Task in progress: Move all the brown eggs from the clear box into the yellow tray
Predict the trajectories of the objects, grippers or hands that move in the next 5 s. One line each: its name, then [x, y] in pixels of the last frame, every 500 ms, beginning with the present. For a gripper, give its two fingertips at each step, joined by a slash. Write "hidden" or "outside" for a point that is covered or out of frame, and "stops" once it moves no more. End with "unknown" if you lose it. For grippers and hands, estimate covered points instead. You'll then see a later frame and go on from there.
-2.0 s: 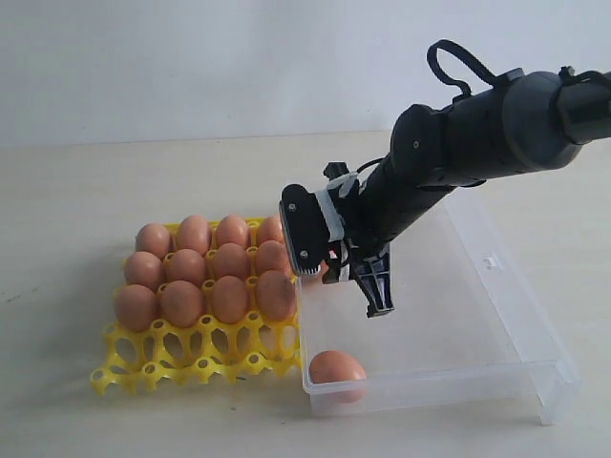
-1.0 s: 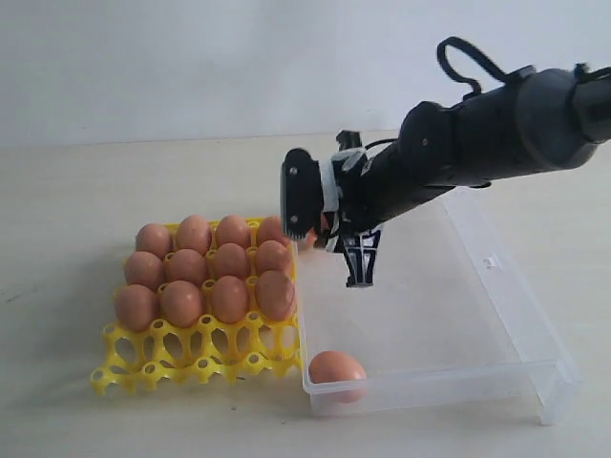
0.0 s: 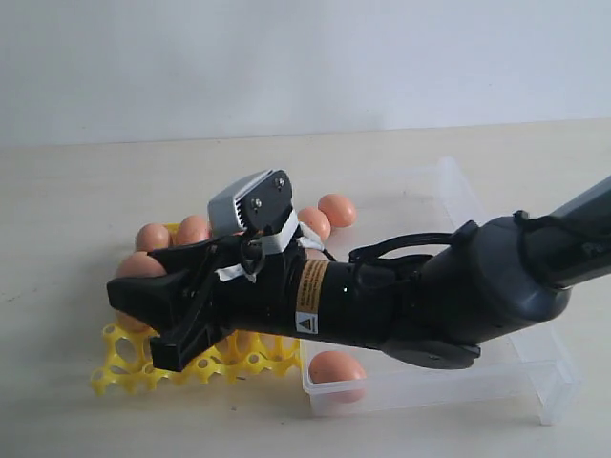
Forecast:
brown egg: [140, 277] [110, 305] [106, 315] [126, 349] [133, 349] stops
brown egg: [337, 376] [337, 376] [338, 376] [340, 375] [342, 373] [341, 373] [340, 375] [324, 337] [287, 238] [167, 237] [163, 291]
robot's right gripper: [114, 292]/[152, 262] [85, 311]/[120, 288] [76, 309]/[110, 293] [72, 310]/[115, 294] [175, 170]/[175, 170] [383, 200]/[383, 200] [352, 352]/[389, 319] [327, 382]/[361, 347] [307, 318]/[332, 288] [143, 262]/[186, 238] [141, 323]/[181, 296]

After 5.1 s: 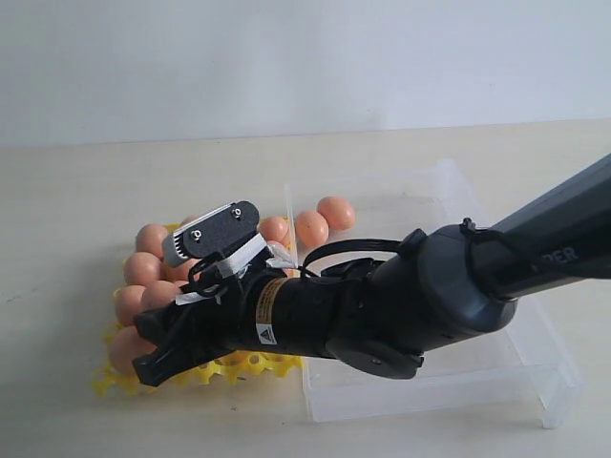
brown egg: [162, 302] hidden [176, 345] stops
brown egg: [335, 213] [335, 213] [335, 213] [335, 213] [335, 213] [336, 214] [328, 208] [316, 188] [262, 225] [223, 277] [219, 308]
robot's right gripper: [142, 326]/[182, 299] [142, 332]/[186, 302] [233, 238]/[237, 235] [378, 162]/[391, 157] [330, 195]/[364, 187] [320, 210]/[352, 201] [316, 224]/[344, 213] [286, 172]/[321, 165] [242, 244]/[285, 230] [192, 288]/[232, 274] [193, 319]/[232, 303]

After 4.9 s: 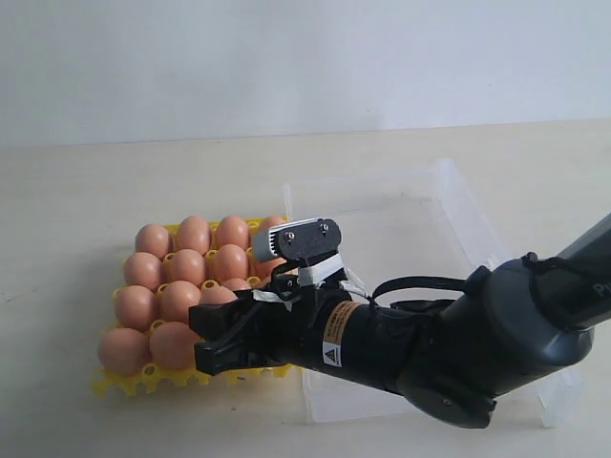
brown egg: [219, 308] hidden [229, 342] stops
brown egg: hidden hidden hidden [312, 239] [312, 239] [312, 239] [316, 238] [310, 234] [277, 241] [268, 287] [267, 288]
robot's right gripper: [193, 317]/[233, 302] [192, 314]/[235, 298] [225, 256]/[232, 253] [356, 168]/[369, 167] [297, 228]/[336, 224] [308, 213]/[346, 209] [299, 233]/[336, 231] [301, 228]/[333, 222] [254, 269]/[295, 252] [253, 311]/[292, 289] [250, 314]/[289, 290]

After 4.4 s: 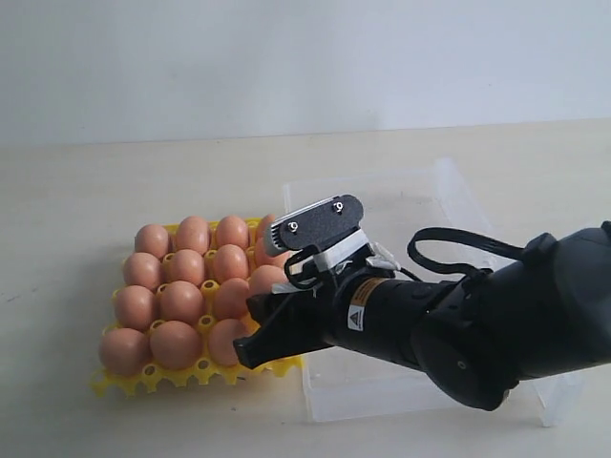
brown egg: [268, 286] [268, 288] [267, 290] [268, 297] hidden [278, 336] stops
robot's right gripper: [254, 309]/[293, 288] [251, 311]/[290, 289] [249, 311]/[289, 287] [254, 321]/[294, 295] [252, 322]/[296, 294] [335, 100]/[337, 99] [543, 89]/[544, 89] outside outside outside outside

